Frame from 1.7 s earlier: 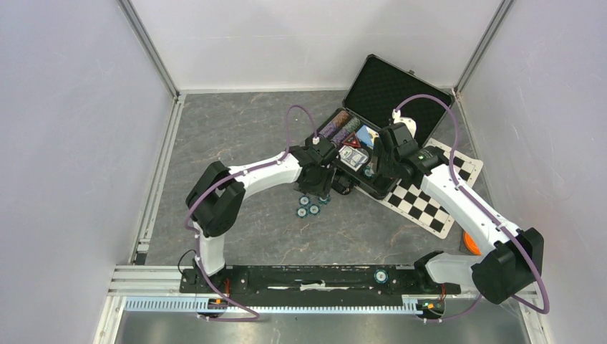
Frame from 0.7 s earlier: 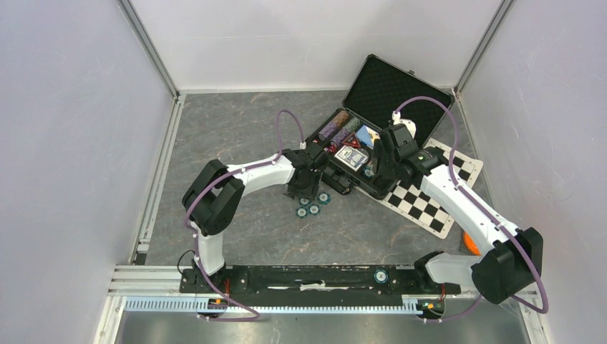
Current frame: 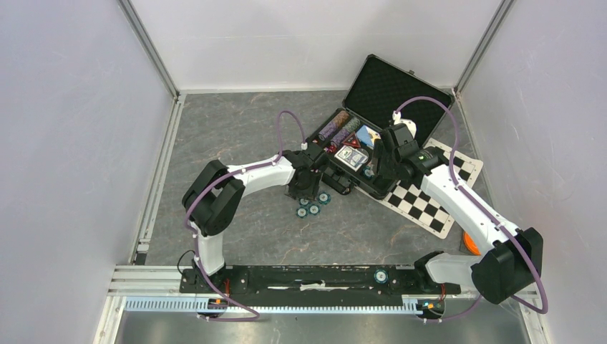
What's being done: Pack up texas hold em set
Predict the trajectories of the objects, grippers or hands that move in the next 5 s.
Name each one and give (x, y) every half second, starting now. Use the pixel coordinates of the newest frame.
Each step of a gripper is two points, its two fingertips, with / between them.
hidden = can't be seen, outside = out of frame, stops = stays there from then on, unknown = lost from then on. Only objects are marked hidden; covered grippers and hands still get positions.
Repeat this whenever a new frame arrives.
teal poker chip: (304, 201) (301, 201) (306, 199) (313, 198) (319, 196) stops
robot's left gripper: (296, 197)/(310, 201) (297, 198)/(307, 200) (302, 188)/(312, 191) (316, 188)/(326, 191) (317, 193)/(326, 196) (318, 194)/(328, 197) (315, 193)/(333, 200) (315, 195)/(332, 202) stops

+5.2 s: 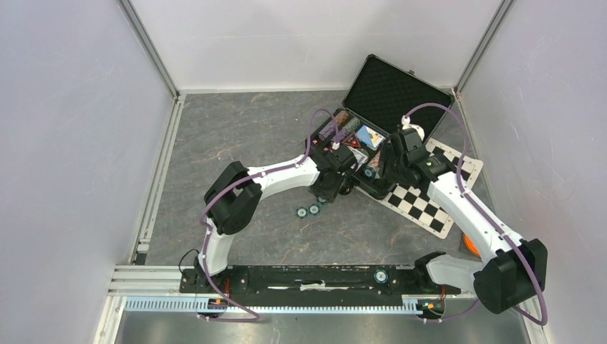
teal poker chip: (322, 198) (332, 188) hidden hidden hidden hidden (361, 167) (367, 170) hidden hidden (367, 174)
robot's left gripper: (319, 196)/(329, 200) (330, 186)/(340, 190) (337, 187)/(345, 194) (341, 189)/(348, 196) (342, 191)/(348, 199) (341, 189)/(349, 199) (328, 175)/(349, 190) (293, 179)/(317, 186) (285, 185)/(309, 192) stops
robot's right gripper: (379, 173)/(399, 177) (372, 173)/(384, 177) (353, 180)/(361, 184) (347, 181)/(352, 186) (340, 191)/(343, 194) (341, 193)/(341, 193) (354, 163)/(354, 163) (365, 166)/(365, 166) (364, 169)/(364, 169) (365, 174)/(368, 172) (367, 173)/(370, 172)

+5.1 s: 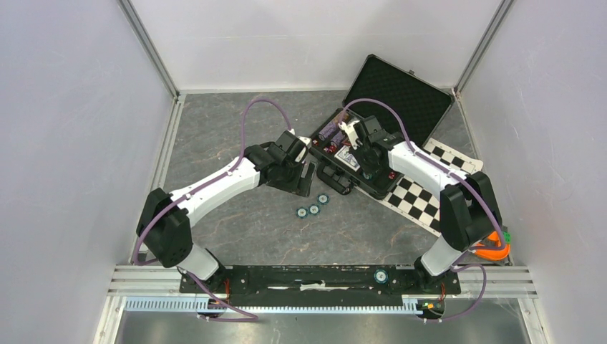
teal poker chip: (302, 212) (302, 212) (302, 212) (302, 212) (301, 211) (301, 210) (311, 204) (314, 207) stops
robot's left gripper: (285, 187)/(308, 194) (286, 189)/(309, 196) (290, 198)/(311, 209) (291, 203)/(307, 214) (298, 208)/(309, 217) (298, 206)/(307, 213) (309, 198)/(318, 205) (311, 201)/(320, 208) (307, 203)/(322, 215) (310, 205)/(320, 213) (312, 207)/(321, 214)
robot's right gripper: (367, 170)/(369, 168) (365, 170)/(371, 166) (359, 169)/(384, 163) (363, 170)/(389, 166) (364, 169)/(390, 166) stops

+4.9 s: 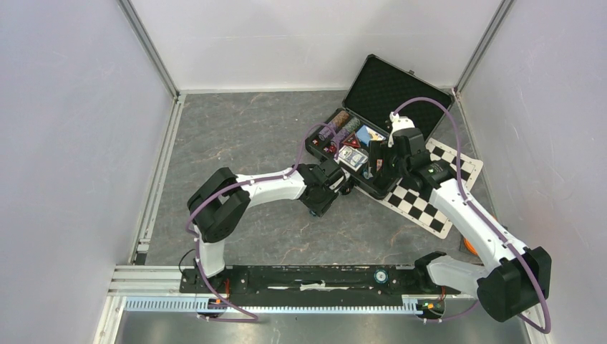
teal poker chip: (314, 210) (314, 210) (314, 207) (322, 197) hidden hidden hidden hidden (356, 175) (366, 172) (367, 173)
teal poker chip: (314, 211) (314, 211) (314, 208) (322, 198) hidden (318, 223) stops
robot's left gripper: (312, 206)/(321, 214) (312, 207)/(320, 214) (311, 204)/(319, 211) (319, 193)/(327, 200) (332, 186)/(340, 194) (334, 186)/(341, 194) (331, 190)/(339, 198) (333, 189)/(342, 199) (313, 196)/(331, 211) (307, 209)/(326, 220) (304, 214)/(324, 223)
robot's right gripper: (368, 166)/(394, 165) (368, 167)/(394, 166) (368, 169)/(392, 169) (365, 178)/(378, 181) (342, 181)/(349, 185) (339, 185)/(345, 190) (340, 184)/(345, 188) (336, 191)/(336, 191) (352, 170)/(352, 170) (369, 164)/(369, 164) (368, 166)/(368, 166)

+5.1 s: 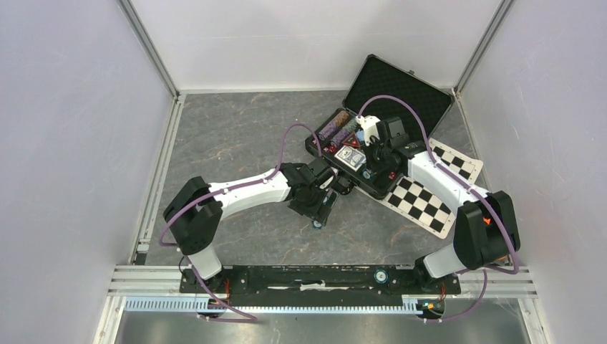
teal poker chip: (318, 222) (318, 222) (318, 222) (318, 222) (317, 222) (317, 221) hidden (320, 196) stops
robot's left gripper: (305, 214)/(325, 224) (304, 218)/(324, 227) (307, 221)/(323, 228) (309, 219)/(324, 226) (310, 220)/(324, 227) (313, 220)/(323, 225) (318, 201)/(327, 206) (313, 192)/(322, 196) (317, 194)/(326, 198) (313, 193)/(330, 202) (315, 195)/(331, 203)

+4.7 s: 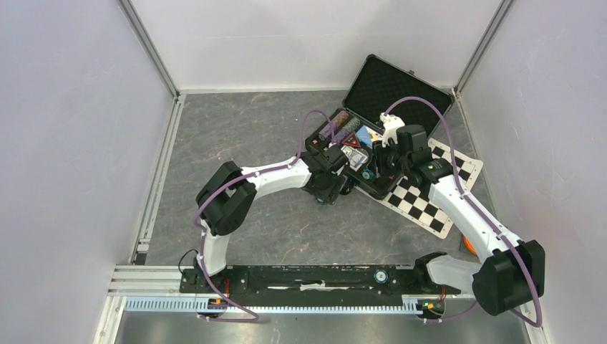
teal poker chip: (322, 199) (322, 199) (322, 199) (320, 197) hidden hidden hidden hidden hidden hidden (368, 172)
robot's left gripper: (313, 193)/(330, 202) (316, 194)/(330, 202) (319, 196)/(328, 201) (316, 194)/(325, 199) (319, 187)/(328, 192) (328, 187)/(336, 193) (332, 190)/(340, 196) (335, 191)/(342, 197) (336, 192)/(343, 199) (333, 184)/(347, 197) (312, 178)/(332, 189)
robot's right gripper: (369, 166)/(375, 164) (369, 166)/(375, 164) (370, 166)/(376, 164) (366, 179)/(372, 178) (356, 187)/(365, 188) (348, 181)/(356, 186) (340, 180)/(346, 185) (335, 187)/(339, 192) (335, 195)/(339, 198) (338, 189)/(338, 189) (357, 168)/(357, 168)

